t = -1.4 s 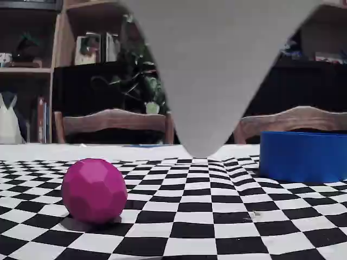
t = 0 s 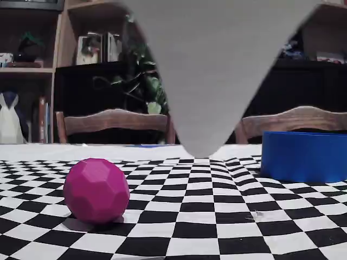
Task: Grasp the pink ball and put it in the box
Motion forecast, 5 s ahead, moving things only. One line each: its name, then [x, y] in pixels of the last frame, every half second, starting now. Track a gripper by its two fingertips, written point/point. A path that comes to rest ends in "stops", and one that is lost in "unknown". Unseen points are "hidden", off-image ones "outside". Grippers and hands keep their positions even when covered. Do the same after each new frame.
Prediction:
pink faceted ball: [97, 191] [97, 191] [97, 191] [97, 191] [97, 191] [96, 191] [94, 191] [91, 191] [103, 191] [125, 191] [146, 191]

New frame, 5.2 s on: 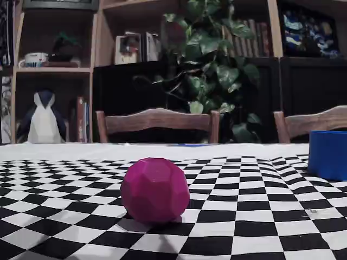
pink faceted ball: [155, 191] [166, 191] [177, 191] [188, 191] [184, 191] [180, 191] [180, 191] [180, 191] [176, 191] [169, 191] [166, 191]
white robot gripper: outside outside outside [120, 27]/[215, 22] [118, 56]/[216, 53] [117, 85]/[218, 85] [117, 102]/[218, 103] [112, 125]/[220, 126] [110, 139]/[220, 141] [112, 142]/[220, 143] [115, 147]/[218, 148]

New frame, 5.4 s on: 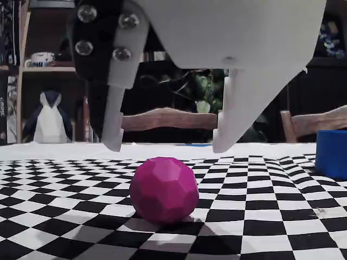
pink faceted ball: [164, 191] [164, 191] [164, 191] [164, 191] [164, 191] [164, 191] [164, 191] [164, 191] [175, 189] [182, 174] [181, 137]
white robot gripper: [117, 151]/[217, 152] [119, 163]/[217, 164] [120, 175]/[216, 177] [122, 184]/[216, 186] [125, 179]/[214, 180] [125, 186]/[215, 187] [125, 192]/[215, 194] [125, 199]/[215, 201] [138, 201]/[217, 201] [145, 187]/[218, 187] [146, 151]/[216, 151]

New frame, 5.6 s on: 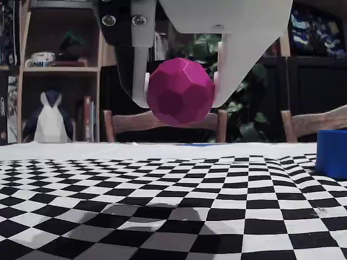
pink faceted ball: [181, 92] [180, 78] [180, 63] [180, 56] [179, 52] [179, 47] stops
white robot gripper: [146, 107]/[215, 107] [146, 93]/[215, 93] [145, 79]/[216, 78] [144, 72]/[216, 72] [143, 67]/[215, 67] [142, 63]/[215, 62] [141, 63]/[215, 62] [142, 63]/[215, 63] [145, 62]/[214, 62] [148, 62]/[212, 61] [150, 61]/[210, 61]

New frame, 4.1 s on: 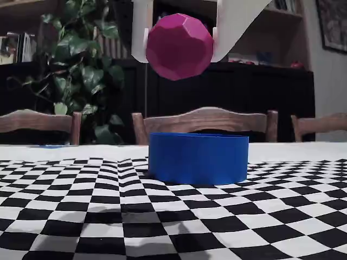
pink faceted ball: [179, 47] [180, 47] [180, 47] [180, 53] [181, 60] [181, 67] [181, 75] [181, 79] [181, 86] [182, 95] [182, 101]
white robot gripper: [146, 62]/[214, 62] [148, 62]/[212, 61] [150, 61]/[210, 61] [153, 66]/[208, 65] [155, 72]/[206, 71] [157, 78]/[205, 77] [158, 84]/[204, 83] [159, 88]/[203, 88] [160, 94]/[202, 94] [161, 102]/[201, 102] [162, 107]/[201, 107]

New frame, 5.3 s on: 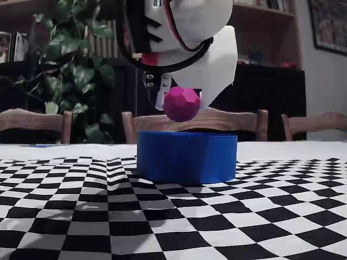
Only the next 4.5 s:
white robot gripper: [162, 110]/[201, 109] [162, 112]/[200, 111] [163, 113]/[200, 113] [163, 114]/[200, 114] [163, 114]/[200, 114] [150, 113]/[200, 113] [157, 106]/[199, 107] [188, 82]/[199, 84] [193, 27]/[199, 29] outside

